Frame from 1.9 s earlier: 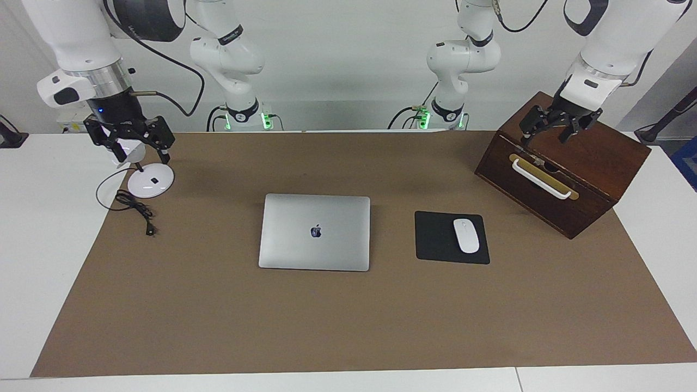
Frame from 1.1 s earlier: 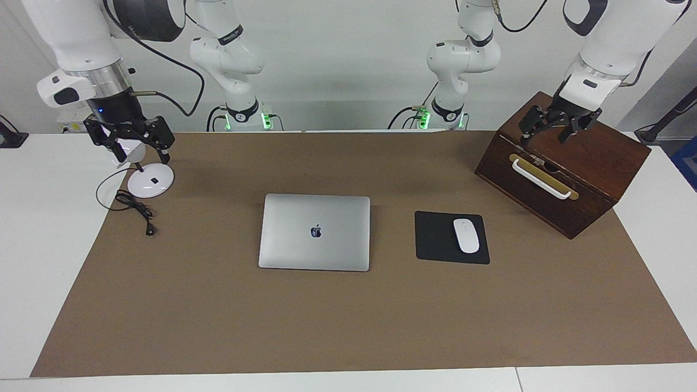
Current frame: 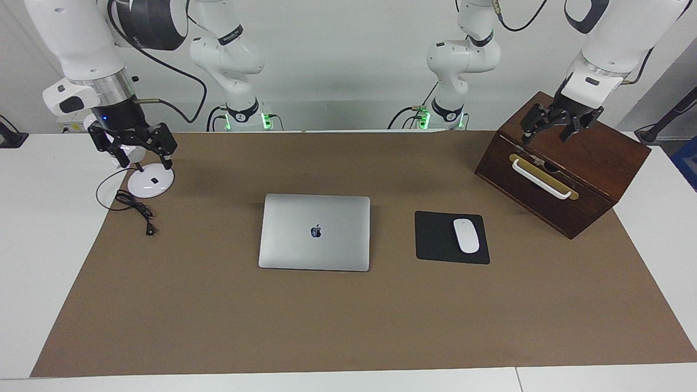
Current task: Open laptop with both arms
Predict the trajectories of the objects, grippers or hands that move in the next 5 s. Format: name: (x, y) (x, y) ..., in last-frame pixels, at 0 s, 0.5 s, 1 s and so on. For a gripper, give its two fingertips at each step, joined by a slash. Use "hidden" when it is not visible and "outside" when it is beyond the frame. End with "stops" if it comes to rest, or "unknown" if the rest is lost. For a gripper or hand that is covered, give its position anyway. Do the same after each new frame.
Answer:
robot's left gripper: (527, 141)/(562, 138) (527, 141)/(562, 138) (527, 140)/(562, 138) (528, 140)/(563, 137) (539, 143)/(545, 143) (517, 162)/(518, 162) (477, 172)/(477, 172) (439, 171)/(439, 171) (406, 170)/(406, 170) (385, 180)/(385, 180) (373, 187)/(373, 187)
robot's right gripper: (127, 165)/(167, 166) (142, 176)/(161, 177) (149, 177)/(156, 178) (136, 173)/(173, 175) (156, 186)/(194, 189) (195, 190)/(226, 191) (244, 183)/(269, 185) (275, 178)/(296, 180) (295, 172)/(317, 174) (304, 172)/(326, 174) (308, 176)/(331, 179)

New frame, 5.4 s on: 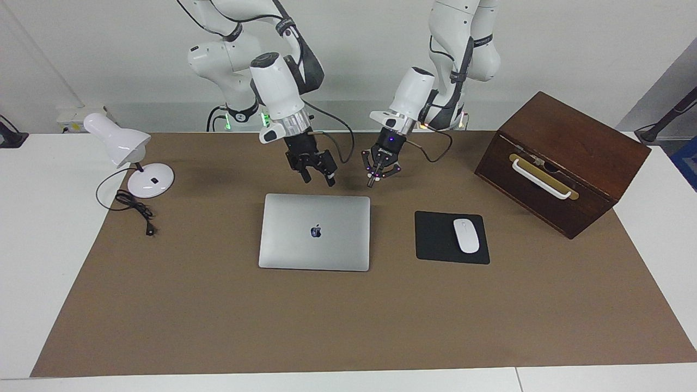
robot's left gripper: (369, 188)/(369, 188) (367, 195)/(367, 195) (367, 208)/(367, 208) (367, 214)/(367, 214) stops
robot's right gripper: (310, 183)/(332, 186) (309, 189)/(330, 191) (310, 189)/(331, 190) (315, 186)/(336, 188) (315, 187)/(335, 190) (315, 189)/(335, 192) (313, 195)/(333, 197) (313, 197)/(334, 199) (316, 198)/(337, 200) (316, 204)/(338, 207) (317, 207)/(340, 211)

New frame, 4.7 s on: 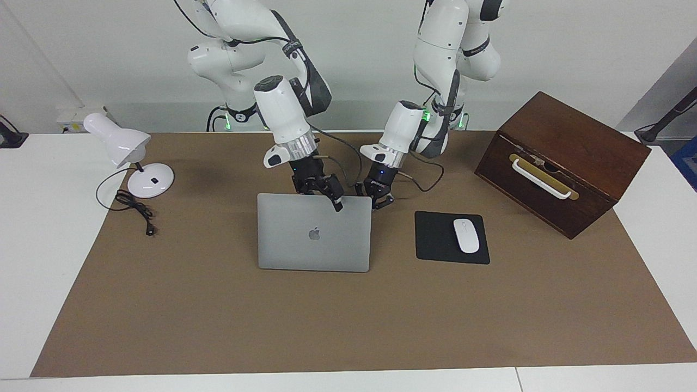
robot's right gripper: (317, 206)/(339, 210) (317, 208)/(340, 212) (314, 212)/(339, 216) (303, 221)/(330, 226) (295, 227)/(324, 231) (288, 232)/(318, 236) (283, 235)/(313, 238) (281, 236)/(312, 239) (264, 229)/(297, 233) (219, 200)/(255, 201) (145, 158)/(185, 157)

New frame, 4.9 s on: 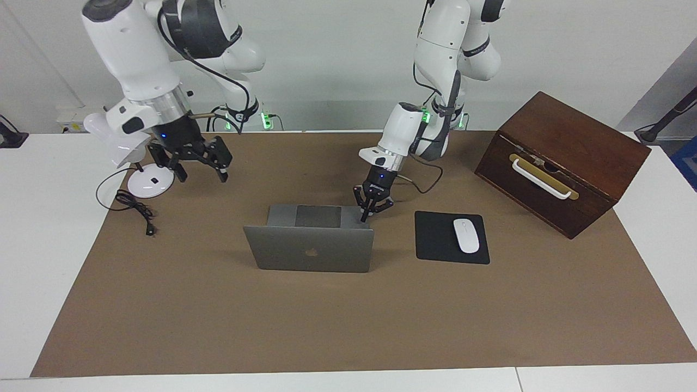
robot's left gripper: (367, 220)/(367, 220) (382, 207)/(382, 207) (426, 188)/(426, 188) (481, 166)/(481, 166) (515, 155)/(530, 156) (524, 144)/(559, 145) (535, 139)/(569, 138) stops
robot's right gripper: (152, 161)/(192, 160) (130, 151)/(169, 151) (129, 145)/(166, 145) (130, 149)/(168, 150) (134, 155)/(171, 156) (140, 155)/(178, 154) (164, 155)/(204, 151) (172, 154)/(211, 148) (166, 154)/(206, 149) (165, 155)/(204, 151) (164, 159)/(203, 154)

